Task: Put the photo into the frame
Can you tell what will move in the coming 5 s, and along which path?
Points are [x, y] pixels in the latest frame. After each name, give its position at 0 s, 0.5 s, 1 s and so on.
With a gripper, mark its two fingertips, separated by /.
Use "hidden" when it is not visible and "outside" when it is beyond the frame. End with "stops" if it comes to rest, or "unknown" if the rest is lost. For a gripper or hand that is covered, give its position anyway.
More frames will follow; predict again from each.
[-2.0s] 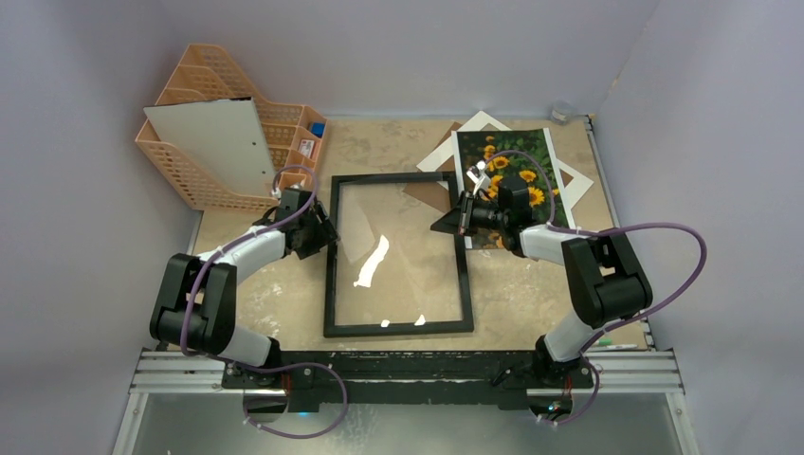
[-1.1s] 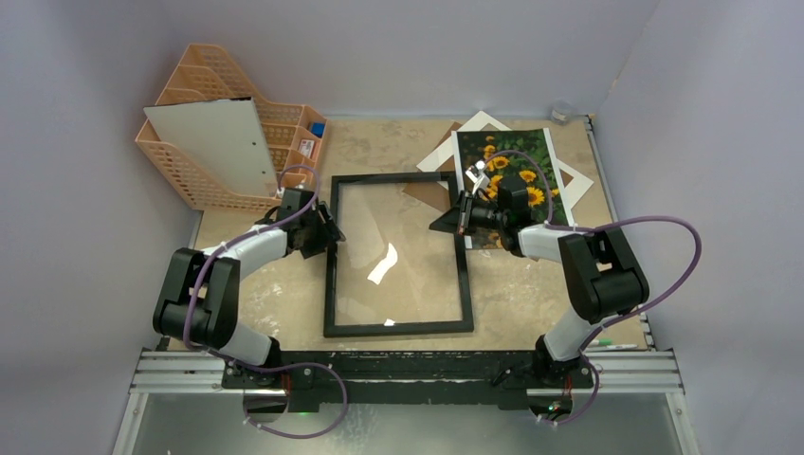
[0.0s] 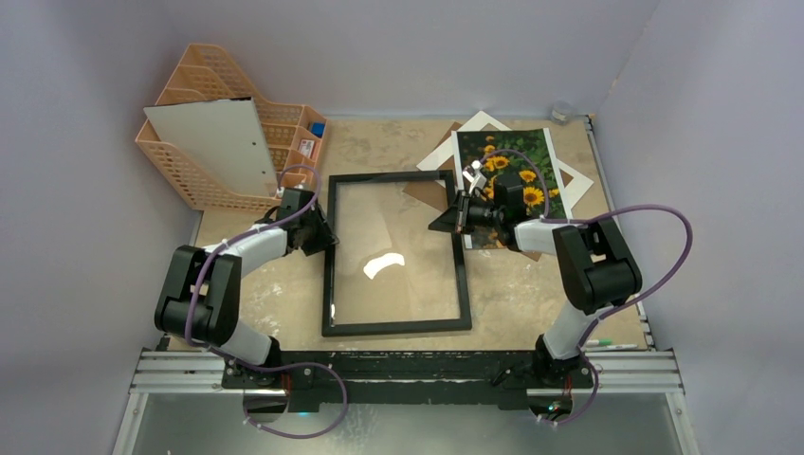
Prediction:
robot's right gripper: [428, 226]/[428, 226] [428, 227]/[429, 228] [430, 228]/[431, 228] [428, 225]/[428, 225] [427, 228]/[433, 228] [439, 214]/[457, 219] [451, 207]/[473, 213] [389, 196]/[401, 198] [378, 190]/[387, 193] [372, 184]/[381, 188] [364, 190]/[372, 194]

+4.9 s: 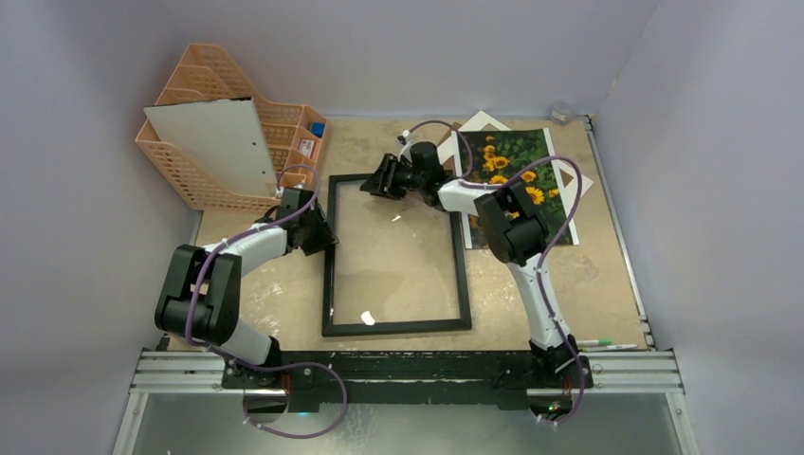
robot's left gripper: [324, 246]/[336, 239] [324, 246]/[336, 239] [317, 243]/[337, 232] [314, 252]/[336, 240] [317, 268]/[337, 257] [319, 268]/[337, 257] [318, 268]/[337, 257] [316, 268]/[337, 256] [312, 260]/[335, 248] [303, 239]/[327, 226] [303, 232]/[327, 220]
robot's right gripper: [363, 188]/[371, 191] [366, 181]/[375, 184] [401, 170]/[415, 173] [438, 229]/[454, 231] [410, 292]/[417, 289] [411, 307]/[418, 304] [411, 299]/[418, 296] [443, 245]/[466, 251] [445, 256]/[471, 263] [429, 246]/[453, 249] [463, 225]/[491, 231]

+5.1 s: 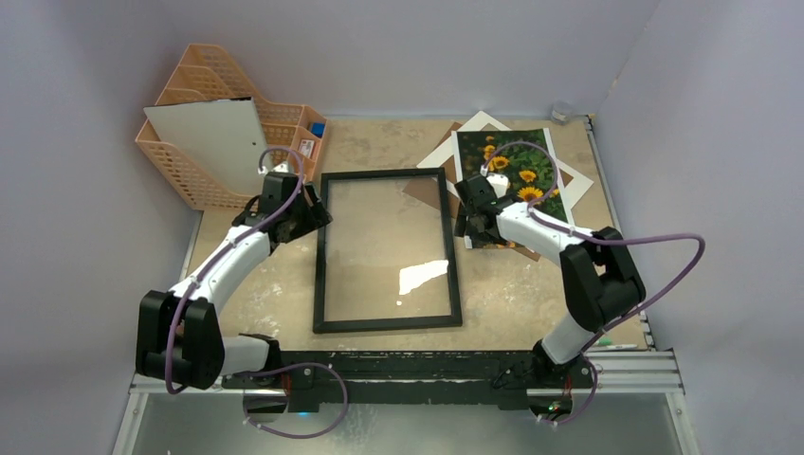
white mat border: [505, 177] [505, 177] [505, 177] [505, 177] [505, 177] [500, 174] [499, 171] [500, 170] [500, 167] [526, 140] [574, 130]
sunflower photo: [513, 189] [513, 189] [513, 189] [513, 189] [513, 189] [510, 188] [508, 186] [507, 186] [507, 184] [507, 166] [504, 181]
robot's left gripper: [306, 229]/[330, 217] [332, 207]/[354, 197] [407, 183]/[426, 176] [481, 199]/[499, 197] [490, 204]/[506, 204] [489, 209]/[505, 210] [486, 209]/[502, 210] [486, 209]/[502, 211] [486, 209]/[502, 211] [470, 186]/[493, 188] [443, 159]/[468, 160]
robot's right gripper: [466, 233]/[494, 238] [516, 177]/[540, 192] [575, 183]/[590, 204] [570, 191]/[581, 207] [568, 187]/[578, 202] [567, 189]/[573, 198] [558, 179]/[562, 185] [559, 174]/[563, 181] [567, 170]/[567, 170] [594, 125]/[594, 125] [621, 96]/[621, 96]

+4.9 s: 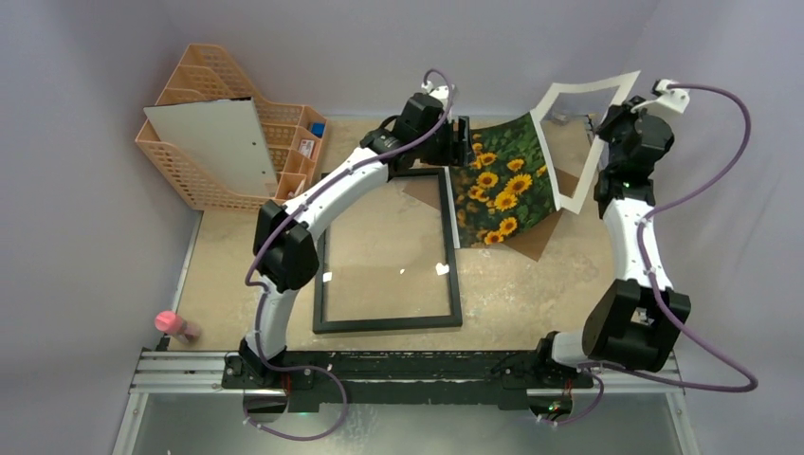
white mat border: [568, 138] [615, 72] [461, 79] [439, 140] [418, 201] [407, 230] [401, 233] [397, 234] [398, 234] [404, 227] [394, 224]
robot's left gripper: [449, 156]/[474, 157] [395, 154]/[422, 152] [318, 190]/[347, 184] [290, 264]/[320, 252] [294, 284]/[321, 271] [315, 263]/[337, 242] [339, 279]/[353, 250] [347, 262]/[348, 258] [347, 239]/[348, 238] [361, 212]/[362, 212] [348, 202]/[350, 202]
robot's right gripper: [613, 106]/[613, 106] [646, 28]/[646, 28] [498, 32]/[498, 32] [439, 127]/[439, 127] [483, 193]/[483, 193] [483, 227]/[483, 227] [475, 227]/[475, 227] [472, 230]/[472, 230] [477, 223]/[485, 252] [487, 230]/[508, 258] [461, 232]/[490, 248]

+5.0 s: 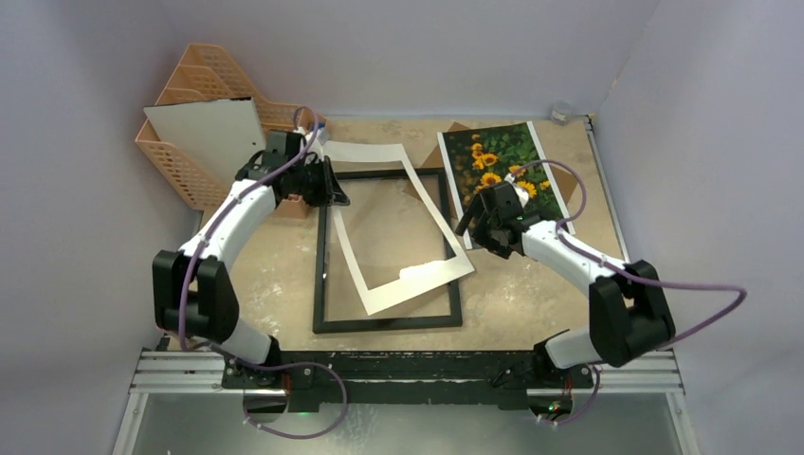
white mat border: [393, 224] [388, 234] [378, 236] [381, 243] [386, 241] [387, 246] stops
robot's left gripper: [348, 202]/[349, 201] [342, 210]/[343, 210] [328, 209]/[329, 209] [346, 222]/[348, 223] [341, 213]/[355, 214] [330, 221]/[348, 217] [310, 222]/[335, 218] [344, 192]/[367, 188] [466, 199]/[485, 201] [498, 203]/[514, 204] [491, 207]/[507, 209]
robot's right gripper: [459, 232]/[488, 248] [456, 233]/[484, 245] [457, 237]/[485, 247] [458, 234]/[486, 245] [459, 230]/[486, 241] [458, 233]/[485, 244] [458, 232]/[485, 243] [500, 194]/[526, 210] [556, 190]/[573, 217] [561, 209]/[574, 237] [550, 216]/[562, 241]

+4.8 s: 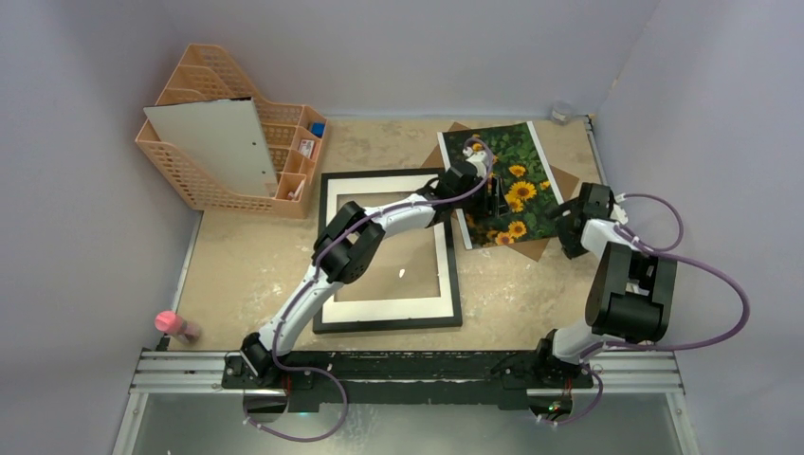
sunflower photo: [505, 185] [504, 185] [503, 185] [502, 183] [502, 182] [504, 181] [537, 157] [491, 147] [448, 152] [414, 171] [398, 187]
robot's left gripper: [493, 209]/[510, 210] [492, 209]/[507, 212] [491, 211]/[506, 214] [491, 211]/[506, 215] [491, 211]/[506, 214] [489, 210]/[505, 214] [442, 158]/[463, 158] [390, 148]/[411, 142] [330, 152]/[349, 136] [347, 157]/[358, 130] [354, 173]/[363, 154]
robot's right gripper: [551, 220]/[563, 246] [547, 212]/[556, 235] [546, 212]/[552, 232] [546, 211]/[552, 230] [541, 205]/[544, 217] [548, 203]/[548, 203] [566, 152]/[566, 152] [512, 101]/[512, 101] [436, 156]/[436, 156] [412, 176]/[412, 176] [385, 201]/[385, 201]

